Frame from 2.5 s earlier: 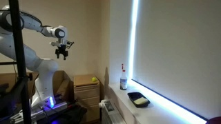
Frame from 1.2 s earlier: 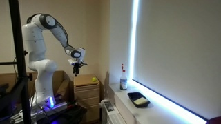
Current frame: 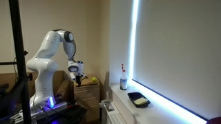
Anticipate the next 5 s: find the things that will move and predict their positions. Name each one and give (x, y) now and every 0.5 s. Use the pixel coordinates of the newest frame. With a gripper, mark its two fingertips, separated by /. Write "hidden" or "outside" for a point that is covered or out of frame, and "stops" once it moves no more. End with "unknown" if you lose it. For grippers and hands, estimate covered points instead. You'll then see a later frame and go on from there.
gripper: (79, 87)/(77, 83) (81, 87)/(79, 84) (82, 90)/(80, 86) (81, 91)/(80, 87) (82, 91)/(80, 87) (89, 98)/(88, 94) (87, 93)/(87, 89) (84, 88)/(84, 83) (82, 90)/(82, 85) (81, 92)/(80, 88) (81, 90)/(80, 86)

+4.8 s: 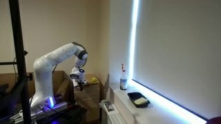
gripper: (81, 91)/(80, 86) (81, 92)/(79, 87) (81, 91)/(79, 87) (81, 91)/(80, 87) (88, 89)/(88, 84) (88, 88)/(87, 83) (84, 90)/(84, 86) (82, 91)/(82, 87) (84, 91)/(83, 87) (93, 93)/(92, 89) (99, 97)/(99, 92)

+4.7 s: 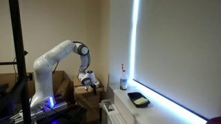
gripper: (96, 94)/(95, 90) (99, 97)/(100, 92) (98, 87)/(97, 83) (95, 71)/(92, 68) (96, 68)/(93, 65) (95, 75)/(91, 72) (95, 77)/(91, 75) (93, 76)/(89, 74) (95, 78)/(91, 75) (95, 80)/(91, 77) (96, 80)/(92, 78)

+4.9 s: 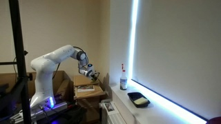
yellow tennis ball: (94, 80) (94, 80) (94, 79) (93, 80) (90, 82) (90, 85) stops
gripper: (95, 80)/(92, 78) (96, 81)/(93, 79) (96, 81)/(94, 79) (95, 78)/(92, 77) (92, 84)/(90, 81) (91, 88)/(89, 86) (92, 87)/(90, 85) (93, 88)/(90, 85) (94, 84)/(90, 82) (102, 77)/(99, 76) (109, 66)/(107, 65)

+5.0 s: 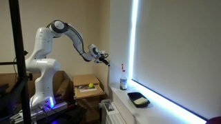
spray bottle with red nozzle: (124, 80) (124, 80) (124, 80) (124, 80) (124, 80) (123, 80) (123, 80) (116, 77) (104, 77) (92, 77) (89, 78)
gripper: (109, 66)/(107, 65) (108, 65)/(105, 64) (118, 71)/(116, 69) (123, 70)/(120, 69) (125, 71)/(122, 70) (125, 69)/(124, 69) (125, 69)/(125, 69) (121, 68)/(121, 67) (110, 68)/(109, 68) (97, 69)/(96, 68) (95, 69)/(93, 68)

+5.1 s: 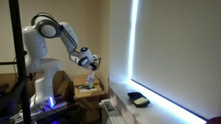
spray bottle with red nozzle: (90, 79) (91, 78) (89, 78) (87, 81) (90, 80) (93, 82) stops
gripper: (96, 69)/(94, 69) (96, 68)/(94, 67) (95, 69)/(93, 68) (90, 72)/(88, 72) (92, 70)/(90, 70) (95, 72)/(93, 72) (97, 72)/(95, 72) (98, 72)/(94, 72) (98, 70)/(91, 71) (98, 69)/(92, 71) (97, 74)/(91, 75)

